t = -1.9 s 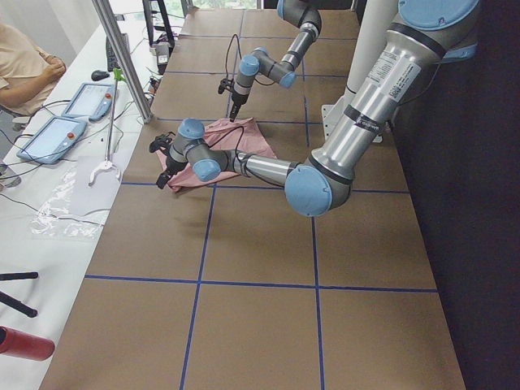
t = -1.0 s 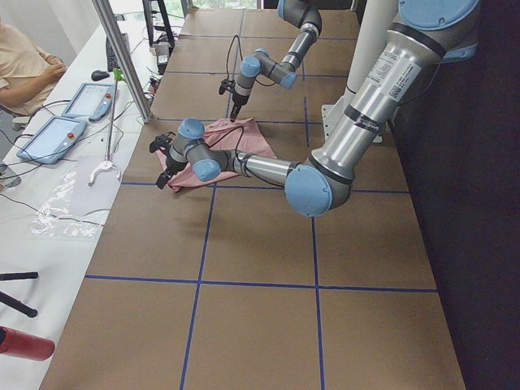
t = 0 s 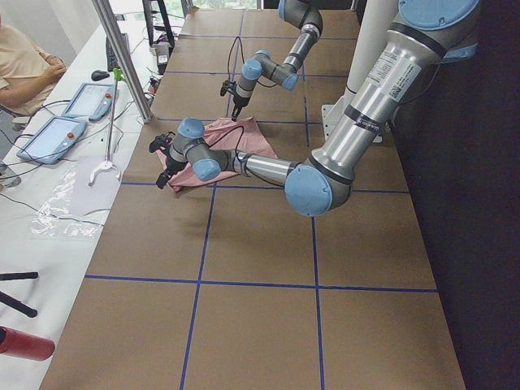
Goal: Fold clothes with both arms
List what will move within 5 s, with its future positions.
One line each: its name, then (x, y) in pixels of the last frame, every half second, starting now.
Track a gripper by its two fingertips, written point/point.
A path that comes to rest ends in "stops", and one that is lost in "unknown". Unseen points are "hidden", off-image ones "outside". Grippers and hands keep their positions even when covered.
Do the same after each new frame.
pink shirt: (219, 150) (229, 140) (239, 130) (245, 125) stops
robot's left gripper: (161, 187)/(174, 175) (161, 184)/(174, 171) (161, 182)/(175, 170) (162, 181)/(176, 169) (173, 175)/(187, 161) (222, 161)/(230, 143) (269, 152)/(270, 136) (285, 149)/(284, 139) (295, 149)/(293, 140) stops
robot's right gripper: (233, 120)/(233, 120) (236, 115)/(236, 115) (260, 102)/(260, 101) (278, 101)/(279, 100) (281, 100)/(282, 94) (284, 95)/(285, 86) stops

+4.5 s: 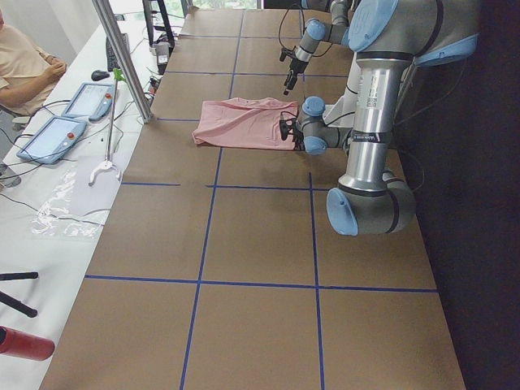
robot's right gripper: (284, 95)/(284, 86) (284, 95)/(284, 86) (284, 95)/(285, 86) (284, 95)/(285, 86) (284, 95)/(285, 87) (286, 100)/(288, 92) (286, 107)/(288, 98) (284, 108)/(286, 100) stops

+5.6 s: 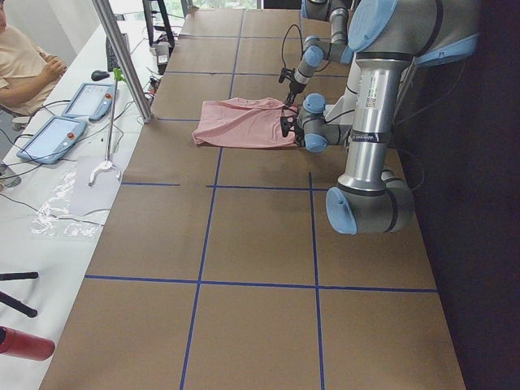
pink shirt: (249, 124) (249, 124) (249, 124) (252, 122) (264, 118) (275, 114) (272, 119) (268, 121) (263, 123) (260, 123) (257, 122)
robot's left gripper: (296, 142)/(296, 142) (296, 142)/(296, 142) (296, 142)/(296, 142) (296, 140)/(296, 140) (306, 117)/(306, 117) (315, 96)/(315, 95) (292, 107)/(292, 107) (259, 121)/(259, 121) (248, 133)/(248, 133) (244, 137)/(244, 137) (220, 147)/(223, 139)
robot's right gripper: (284, 109)/(285, 105) (284, 109)/(285, 104) (284, 108)/(285, 106) (284, 106)/(284, 106) (289, 88)/(289, 88) (297, 73)/(297, 72) (283, 84)/(283, 83) (258, 93)/(258, 93) (245, 103)/(245, 103) (240, 102)/(241, 101) (226, 99)/(228, 90)

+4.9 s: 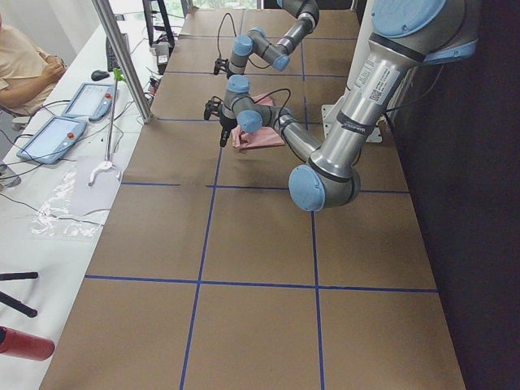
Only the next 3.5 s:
robot's left gripper: (223, 146)/(225, 139) (215, 147)/(223, 132) (213, 157)/(226, 143) (211, 207)/(227, 190) (217, 250)/(230, 228) (228, 280)/(240, 254) stops
robot's right gripper: (228, 100)/(230, 93) (223, 93)/(224, 81) (229, 67)/(228, 56) (242, 36)/(240, 26) (252, 28)/(251, 18) (262, 10)/(261, 3) (268, 6)/outside (270, 6)/outside

